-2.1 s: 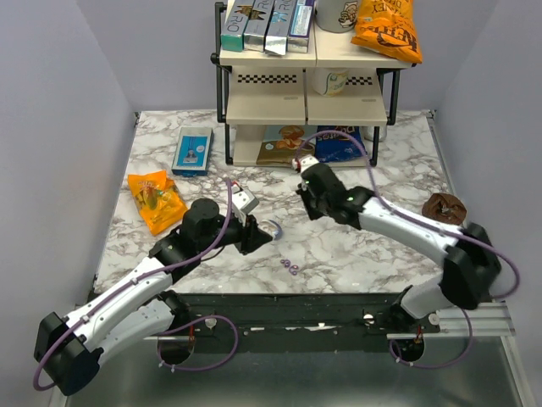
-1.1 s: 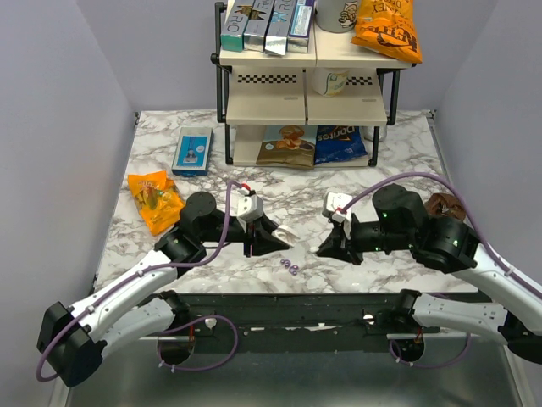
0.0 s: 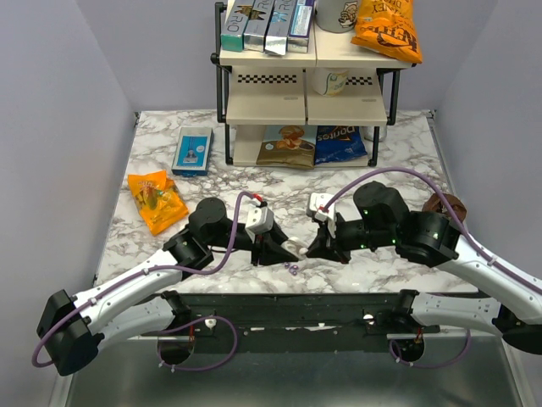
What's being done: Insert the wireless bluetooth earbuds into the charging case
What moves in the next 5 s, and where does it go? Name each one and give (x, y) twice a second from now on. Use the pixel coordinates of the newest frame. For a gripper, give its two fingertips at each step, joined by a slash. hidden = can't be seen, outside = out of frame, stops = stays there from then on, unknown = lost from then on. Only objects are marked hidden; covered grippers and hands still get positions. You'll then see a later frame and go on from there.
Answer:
robot's left gripper: (300, 251)/(299, 259) (301, 251)/(300, 259) (301, 251)/(300, 259) (302, 248)/(301, 256) (302, 244)/(302, 252) (303, 240)/(303, 249) (305, 244)/(305, 252) (307, 242)/(306, 250) (307, 240)/(307, 248) (320, 215)/(323, 220) (324, 203)/(329, 204)
robot's right gripper: (307, 253)/(307, 253) (306, 254)/(306, 254) (305, 253)/(305, 253) (305, 253)/(305, 249) (305, 257)/(307, 244) (316, 249)/(321, 233) (310, 218)/(318, 208) (305, 225)/(311, 215) (305, 232)/(311, 222) (331, 209)/(349, 201) (333, 213)/(351, 207)

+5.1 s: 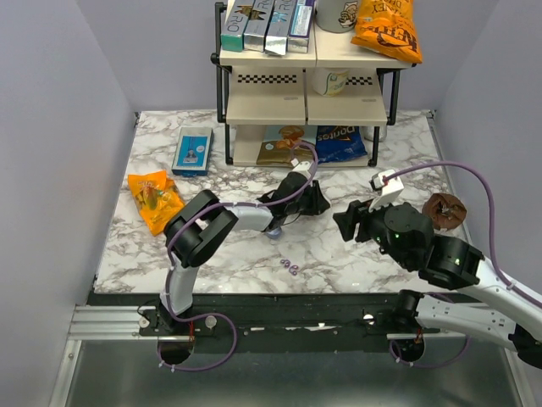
robot's left gripper: (324, 204)/(329, 204) (319, 197)/(326, 197) (304, 203)/(314, 202) (260, 189)/(282, 184) (249, 208)/(274, 208) (261, 228)/(283, 240) (263, 226)/(283, 241) (263, 227)/(280, 241) (265, 228)/(278, 240) (266, 228)/(280, 239) (265, 226)/(283, 239)
robot's right gripper: (334, 214)/(353, 208) (340, 213)/(359, 207) (343, 213)/(362, 208) (335, 222)/(356, 215) (321, 228)/(342, 220) (324, 227)/(344, 219) (329, 225)/(350, 217) (329, 225)/(350, 217) (330, 226)/(351, 218) stops

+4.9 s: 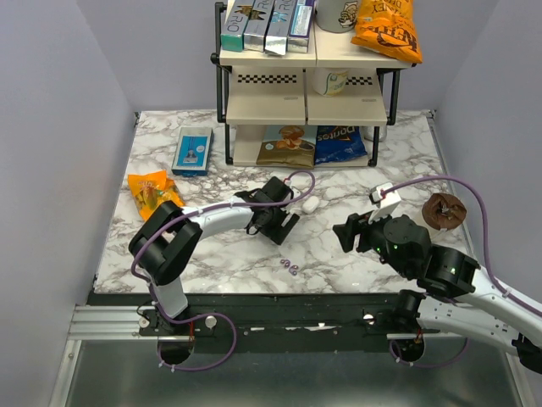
robot's left gripper: (264, 227)/(283, 240) (267, 226)/(283, 237) (267, 227)/(281, 237) (275, 216)/(288, 230) (294, 230)/(304, 251) (294, 231)/(304, 253) (291, 230)/(301, 251) (290, 230)/(300, 252) (290, 230)/(300, 251) (289, 228)/(300, 250) (289, 222)/(302, 247)
robot's right gripper: (334, 226)/(354, 218) (334, 227)/(354, 219) (337, 224)/(358, 218) (325, 219)/(348, 211) (298, 243)/(317, 228) (294, 244)/(313, 229) (299, 237)/(319, 224) (306, 232)/(325, 219) (295, 238)/(308, 228) (296, 234)/(301, 231) (303, 231)/(306, 228)

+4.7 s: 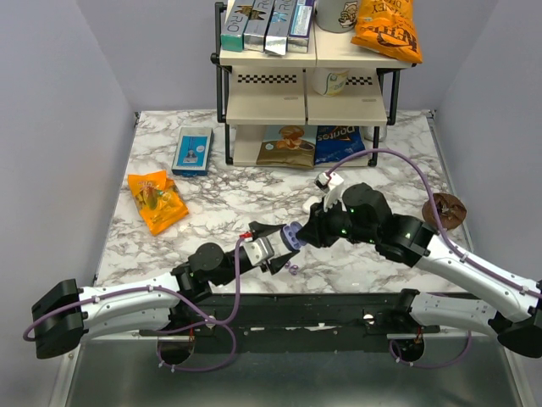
purple charging case: (293, 237) (302, 234) (308, 233) (311, 234) (308, 239) (307, 241) (307, 241) (307, 241) (296, 235) (276, 225) (274, 230)
robot's left gripper: (289, 228)/(300, 249) (282, 218)/(300, 245) (277, 210)/(290, 236) (301, 231)/(298, 255) (309, 239)/(306, 257) (309, 241)/(308, 256) (310, 242)/(308, 256) (310, 245)/(309, 253) (307, 243)/(308, 251) (279, 228)/(283, 236) (278, 233)/(282, 240)
robot's right gripper: (297, 234)/(301, 231) (309, 229)/(311, 225) (324, 225)/(326, 221) (317, 230)/(319, 226) (312, 233)/(313, 228) (310, 235)/(311, 230) (310, 236)/(311, 231) (309, 236)/(310, 231) (310, 237)/(318, 217) (312, 249)/(322, 241) (298, 266)/(308, 260)

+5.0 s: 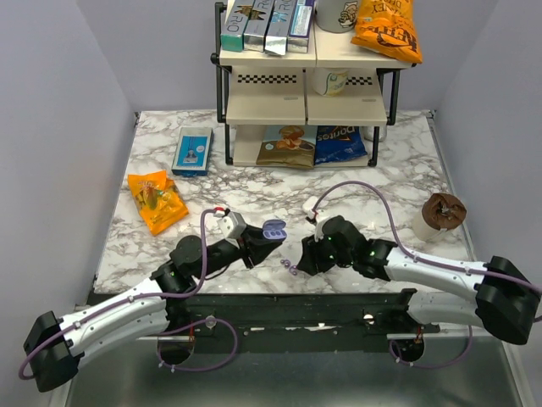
purple charging case: (274, 230) (272, 231) (271, 232) (271, 234) (271, 235) (272, 234) (269, 232) (286, 215) (300, 206) (308, 201) (311, 199)
purple earbud: (294, 270) (294, 270) (294, 270) (294, 270) (294, 270) (297, 258) (312, 236) (328, 217) (332, 208) (326, 202) (322, 198)
robot's left gripper: (278, 233)/(282, 240) (275, 234)/(280, 241) (274, 236)/(279, 242) (274, 238)/(279, 244) (275, 238)/(279, 245) (275, 238)/(280, 245) (272, 234)/(277, 240) (287, 218)/(293, 224) (303, 207)/(308, 213) (311, 203)/(316, 210) (315, 201)/(321, 208)
robot's right gripper: (298, 266)/(308, 260) (294, 267)/(304, 261) (291, 267)/(300, 261) (291, 268)/(298, 263) (292, 266)/(295, 265) (298, 254)/(299, 253) (315, 236)/(316, 236) (335, 211)/(336, 211) (337, 203)/(338, 203) (328, 198)/(329, 197) (325, 192)/(326, 192)

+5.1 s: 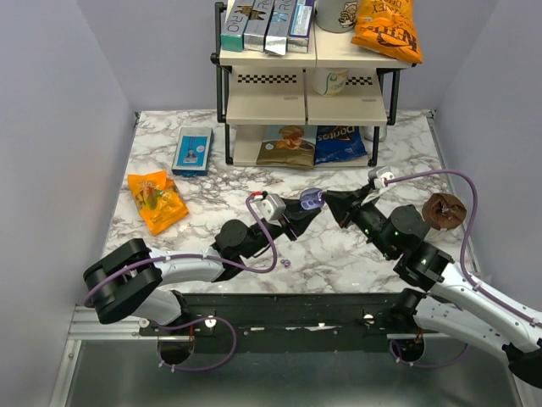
purple charging case: (312, 199) (312, 199) (313, 198) (312, 199) (305, 200) (298, 202) (290, 203) (279, 206) (267, 209) (256, 211) (245, 214)
purple earbud: (321, 198) (319, 198) (319, 199) (319, 199) (312, 202) (305, 204) (297, 206) (285, 208) (274, 211) (263, 213) (251, 216)
robot's left gripper: (316, 201)/(321, 208) (317, 201)/(322, 207) (316, 199)/(322, 206) (316, 200)/(322, 207) (316, 200)/(322, 207) (316, 200)/(322, 207) (281, 199)/(288, 205) (250, 209)/(257, 213) (250, 214)/(257, 218) stops
robot's right gripper: (324, 192)/(326, 192) (323, 192)/(324, 191) (324, 193)/(325, 193) (323, 194)/(324, 193) (320, 196)/(324, 194) (325, 198)/(334, 193) (315, 218)/(326, 212) (292, 262)/(300, 256) (287, 264)/(294, 260) stops

